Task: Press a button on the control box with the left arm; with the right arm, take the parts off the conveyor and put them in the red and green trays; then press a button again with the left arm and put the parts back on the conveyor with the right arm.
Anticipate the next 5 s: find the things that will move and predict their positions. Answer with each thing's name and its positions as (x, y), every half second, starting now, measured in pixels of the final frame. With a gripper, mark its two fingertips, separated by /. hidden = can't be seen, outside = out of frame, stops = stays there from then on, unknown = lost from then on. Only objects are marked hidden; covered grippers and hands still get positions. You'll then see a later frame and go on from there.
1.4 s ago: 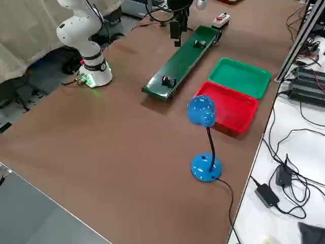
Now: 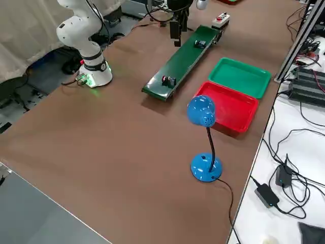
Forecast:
robot's left gripper: outside outside (224, 4)/(224, 4) (223, 10)/(223, 10) (223, 12)/(223, 12) (222, 13)/(222, 13) (221, 15)/(221, 15) (221, 16)/(221, 16) (222, 17)/(222, 17) (223, 15)/(224, 15) outside

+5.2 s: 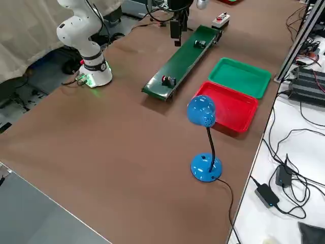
red-capped black push-button part: (169, 81) (169, 81) (169, 81) (169, 81) (169, 81) (169, 81) (169, 81) (170, 81) (174, 82) (188, 90) (202, 99)
robot's right gripper: (179, 45)/(184, 32) (189, 43)/(193, 31) (190, 61)/(196, 50) (177, 79)/(184, 69) (168, 85)/(175, 75) (171, 83)/(177, 73) (169, 84)/(175, 74) (171, 83)/(173, 79) (178, 79)/(179, 76) (204, 81)/(205, 77) (218, 100)/(220, 96)

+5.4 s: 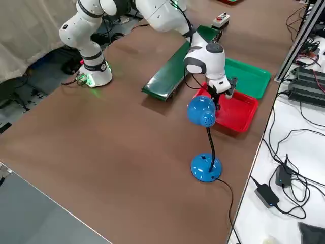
green-capped black push-button part: hidden hidden hidden (200, 44) (200, 44) (200, 44) (200, 44) (200, 44) (200, 43) (207, 46) (214, 52)
robot's right gripper: (215, 109)/(217, 105) (216, 108)/(219, 101) (220, 87)/(223, 76) (210, 53)/(215, 44) (199, 38)/(206, 32) (197, 40)/(205, 33) (198, 46)/(205, 39) (199, 47)/(204, 41) (199, 47)/(203, 43) (202, 46)/(205, 43) (214, 57)/(217, 53)

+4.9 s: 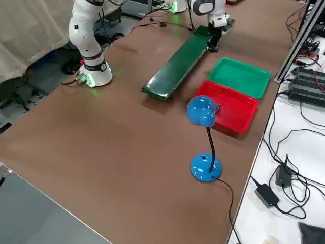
green-capped black push-button part: (213, 48) (221, 68) (224, 71) (226, 74) (227, 77) stops
robot's right gripper: (212, 52)/(215, 49) (221, 71)/(224, 67) (228, 76)/(230, 72) (229, 78)/(231, 75) (227, 80)/(230, 76) (228, 81)/(232, 74) (231, 83)/(237, 74) (229, 71)/(237, 62) (223, 51)/(234, 41) (194, 29)/(207, 17) (185, 28)/(199, 16)

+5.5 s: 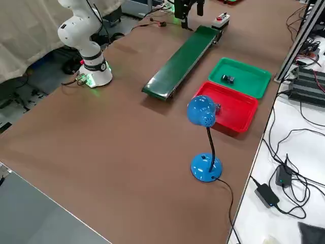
robot's left gripper: (226, 3)/(226, 2) (225, 11)/(225, 11) (224, 14)/(224, 13) (223, 15)/(224, 15) (225, 14)/(225, 14) outside outside outside outside outside outside
robot's right gripper: (186, 28)/(200, 16) (187, 27)/(200, 15) (187, 27)/(200, 15) (187, 26)/(200, 14) (187, 26)/(201, 14) (187, 25)/(201, 13) (188, 25)/(201, 13) (189, 23)/(202, 12) (194, 26)/(205, 15) (210, 51)/(218, 39) (218, 79)/(223, 68)

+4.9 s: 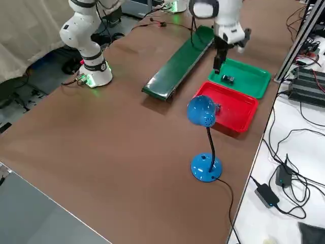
red-capped black push-button part: (214, 107) (214, 107) (214, 107) (214, 107) (214, 107) (214, 107) (214, 104) (214, 98) (199, 91) (181, 83) (171, 79)
robot's right gripper: (217, 73)/(223, 62) (219, 100)/(223, 88) (219, 110)/(222, 98) (220, 114)/(223, 102) (215, 113)/(218, 102) (214, 110)/(217, 100) (214, 108)/(216, 103) (215, 103)/(216, 99) (202, 86)/(203, 82) (179, 82)/(181, 78) (168, 84)/(170, 80)

